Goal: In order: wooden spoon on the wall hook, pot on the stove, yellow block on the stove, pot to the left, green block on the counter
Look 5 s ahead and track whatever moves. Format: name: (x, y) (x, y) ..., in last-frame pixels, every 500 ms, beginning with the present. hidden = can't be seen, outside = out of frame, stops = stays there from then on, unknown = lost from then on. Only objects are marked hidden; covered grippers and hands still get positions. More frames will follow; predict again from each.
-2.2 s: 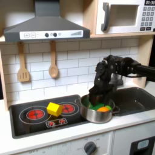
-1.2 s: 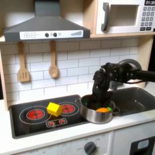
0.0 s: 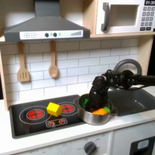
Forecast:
steel pot: (95, 109) (93, 108) (92, 108) (92, 108) (92, 108) (92, 108) (92, 108) (91, 108) stops
green block: (89, 104) (87, 106) (87, 106) (87, 106) (86, 105) (85, 103) (85, 103) (85, 105) stops
toy carrot: (101, 112) (98, 109) (97, 109) (97, 109) (97, 109) (98, 110) (98, 110) (96, 109) stops
gripper: (91, 110) (89, 97) (88, 95) (89, 100) (89, 107) (88, 109) (89, 107) (89, 102) (90, 98) (89, 103) (87, 109)

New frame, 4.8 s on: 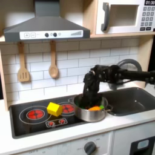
steel pot: (91, 107) (91, 108) (91, 106) (92, 102) (87, 97) (77, 96) (65, 98) (53, 99) (39, 104) (38, 107) (38, 112)
green block: (85, 105) hidden hidden (84, 93) (79, 89) (68, 89) (56, 91) (45, 93) (30, 99) (29, 102) (28, 108)
toy carrot: (96, 109) (96, 109) (96, 108) (96, 106) (92, 101) (82, 100) (70, 101) (60, 102) (46, 107) (46, 109) (46, 113)
gripper: (87, 109) (86, 109) (87, 105) (87, 101) (85, 93) (72, 94) (60, 96) (48, 96) (36, 101) (35, 104) (35, 110)

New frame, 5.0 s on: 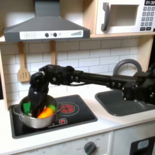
steel pot: (38, 112) (45, 109) (49, 109) (51, 110) (52, 111) (54, 111) (54, 112) (54, 112) (54, 112) (54, 112) (52, 112)
green block: (28, 108) (35, 107) (38, 107) (41, 108) (44, 109) (48, 110) (49, 110) (50, 110) (50, 110) (50, 110) (49, 112)
toy carrot: (46, 113) (53, 110) (57, 109) (58, 110) (59, 110) (61, 110) (61, 110) (61, 111) (61, 111) (60, 112) (58, 114)
gripper: (35, 110) (42, 107) (46, 107) (48, 109) (52, 108) (49, 101) (50, 103) (51, 106) (49, 102) (47, 109) (47, 115)

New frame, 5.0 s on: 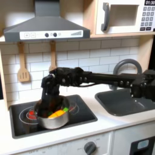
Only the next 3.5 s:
green block: (49, 112) hidden hidden (64, 95) (78, 85) (87, 101) (88, 105) (87, 105)
toy carrot: (58, 114) (59, 114) (57, 112) (55, 112) (58, 113) (54, 111) (55, 112) (57, 112)
gripper: (47, 115) (49, 113) (51, 105) (55, 93) (76, 84) (88, 98) (87, 107) (89, 100)

